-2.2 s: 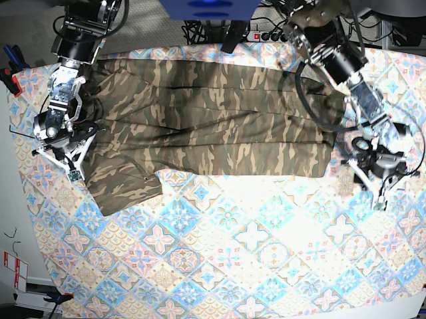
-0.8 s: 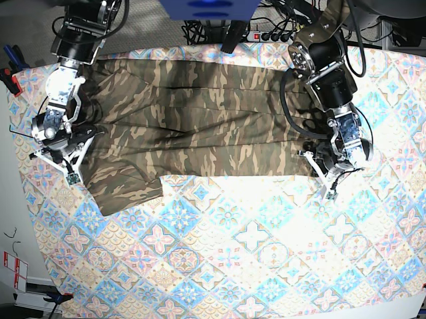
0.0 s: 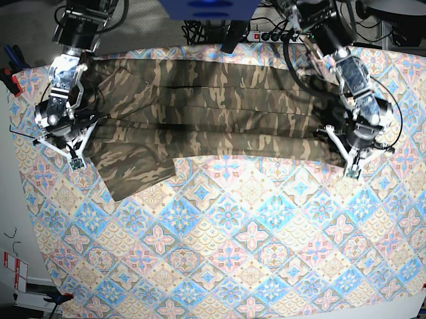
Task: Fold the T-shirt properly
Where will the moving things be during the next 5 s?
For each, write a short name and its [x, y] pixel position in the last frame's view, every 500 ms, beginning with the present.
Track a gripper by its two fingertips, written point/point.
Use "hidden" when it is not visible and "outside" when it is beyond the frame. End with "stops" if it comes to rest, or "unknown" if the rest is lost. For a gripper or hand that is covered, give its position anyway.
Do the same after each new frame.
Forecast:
camouflage T-shirt: [198, 114] [195, 108] [190, 102] [189, 101] stops
robot's left gripper: [352, 151]/[349, 150] [357, 130]/[355, 129] [360, 114]/[357, 113] [363, 99]/[346, 93] [367, 119]/[344, 112] [368, 125]/[345, 118] [375, 132]/[352, 126] [376, 127]/[345, 119] stops
robot's right gripper: [76, 134]/[73, 135] [67, 122]/[64, 123] [70, 92]/[67, 93] [76, 79]/[58, 84] [67, 91]/[45, 97] [53, 66]/[31, 66] [59, 89]/[38, 91] [73, 115]/[51, 122] [102, 135]/[82, 143] [119, 135]/[100, 141] [118, 139]/[116, 140]

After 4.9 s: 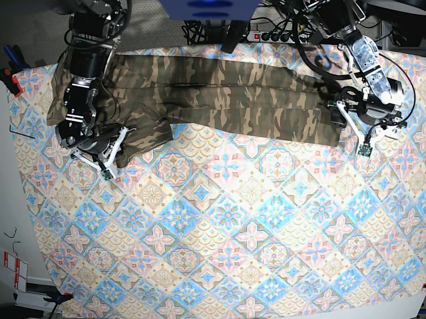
camouflage T-shirt: [188, 100] [181, 97] [182, 95] stops
robot's left gripper: [375, 127]/[345, 119] [375, 128]/[345, 120] [375, 127]/[345, 119] [375, 127]/[345, 119] [375, 127]/[344, 119] [374, 127]/[344, 119] [366, 117]/[337, 109] [371, 122]/[342, 114] [384, 129]/[354, 120] [368, 131]/[338, 117] [363, 117]/[331, 105]
robot's right gripper: [119, 139]/[117, 140] [93, 138]/[92, 139] [76, 118]/[75, 119] [83, 85]/[81, 85] [114, 87]/[112, 88] [130, 78]/[125, 85] [146, 83]/[137, 95] [147, 111]/[138, 122] [51, 99]/[39, 102] [38, 73]/[25, 75] [38, 69]/[26, 71]

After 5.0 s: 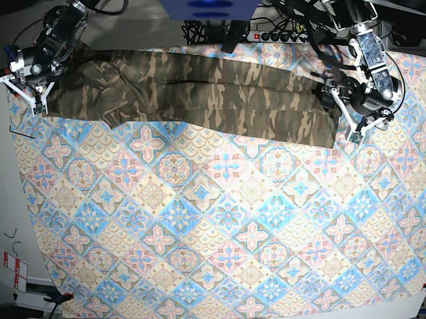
camouflage T-shirt: [182, 93] [182, 93] [182, 93] [180, 93] [200, 112] [186, 110] [173, 112] [170, 108] [166, 104] stops
robot's left gripper: [363, 117]/[331, 105] [344, 112]/[316, 105] [309, 117]/[285, 106] [290, 117]/[287, 115] [331, 156]/[328, 156] [299, 147]/[296, 145] [262, 174]/[259, 171] [186, 130]/[185, 126] [185, 117]/[179, 92] [211, 136]/[204, 122] [258, 137]/[246, 119]
robot's right gripper: [38, 69]/[26, 71] [38, 64]/[26, 67] [38, 64]/[25, 67] [38, 66]/[25, 68] [38, 66]/[25, 68] [39, 66]/[26, 68] [40, 66]/[27, 68] [40, 66]/[27, 68] [40, 66]/[27, 68] [40, 66]/[28, 68] [46, 77]/[33, 79]

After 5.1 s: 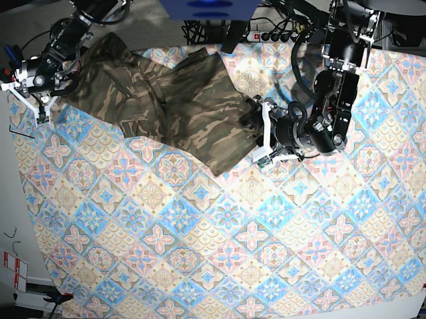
camouflage T-shirt: [166, 104] [166, 104] [166, 104] [166, 104] [167, 104] [169, 106] [174, 116] [182, 125] [196, 131] [203, 135] [203, 135]
robot's left gripper: [257, 134]/[245, 117] [245, 127]/[233, 110] [248, 127]/[236, 111] [248, 127]/[236, 111] [247, 127]/[236, 111] [228, 117]/[218, 101] [197, 117]/[187, 104] [231, 129]/[219, 119] [290, 142]/[275, 131] [322, 156]/[306, 145] [337, 156]/[319, 145]
robot's right gripper: [46, 75]/[31, 77] [74, 76]/[50, 78] [102, 75]/[80, 76] [91, 69]/[71, 66] [98, 68]/[88, 69] [95, 79]/[92, 80] [95, 122]/[92, 122] [103, 138]/[101, 140] [122, 143]/[120, 144] [94, 132]/[71, 141] [112, 105]/[89, 107]

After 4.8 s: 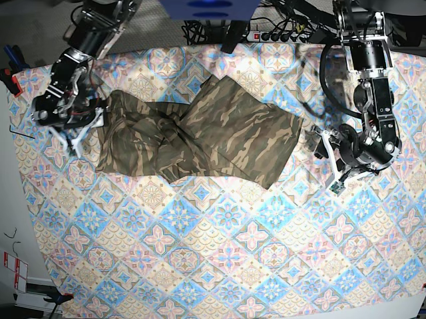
camouflage T-shirt: [203, 135] [203, 135] [203, 135] [204, 135] [204, 134] [182, 136] [155, 133] [147, 131] stops
robot's left gripper: [335, 159]/[319, 148] [327, 153]/[310, 141] [322, 152]/[305, 140] [322, 152]/[305, 139] [300, 138]/[285, 126] [251, 141]/[237, 129] [199, 124]/[188, 109] [205, 124]/[194, 110] [207, 124]/[196, 110] [211, 124]/[201, 110] [212, 124]/[202, 110]
robot's right gripper: [97, 112]/[74, 115] [110, 135]/[89, 134] [106, 123]/[87, 119] [137, 123]/[119, 121] [150, 119]/[146, 120] [120, 124]/[117, 124] [104, 136]/[100, 137] [131, 159]/[127, 161] [85, 136]/[60, 136] [80, 131]/[57, 129] [83, 127]/[61, 124]

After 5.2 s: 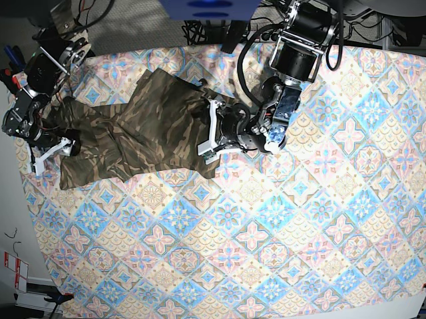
camouflage T-shirt: [145, 132] [148, 126] [145, 127] [144, 128] [144, 128] [144, 128] [144, 128] [145, 127] [146, 122] stops
robot's left gripper: [215, 124]/[204, 110] [216, 124]/[205, 110] [216, 123]/[206, 109] [203, 122]/[192, 108] [207, 123]/[196, 109] [207, 122]/[197, 108] [208, 122]/[197, 108] [213, 123]/[202, 109] stops
robot's right gripper: [87, 136]/[66, 131] [100, 116]/[92, 117] [76, 138]/[73, 138] [68, 145]/[59, 147] [87, 121]/[69, 119] [83, 121]/[67, 119] [83, 128]/[68, 125] [96, 118]/[84, 116] [98, 116]/[96, 117] [76, 137]/[75, 137] [86, 117]/[64, 116]

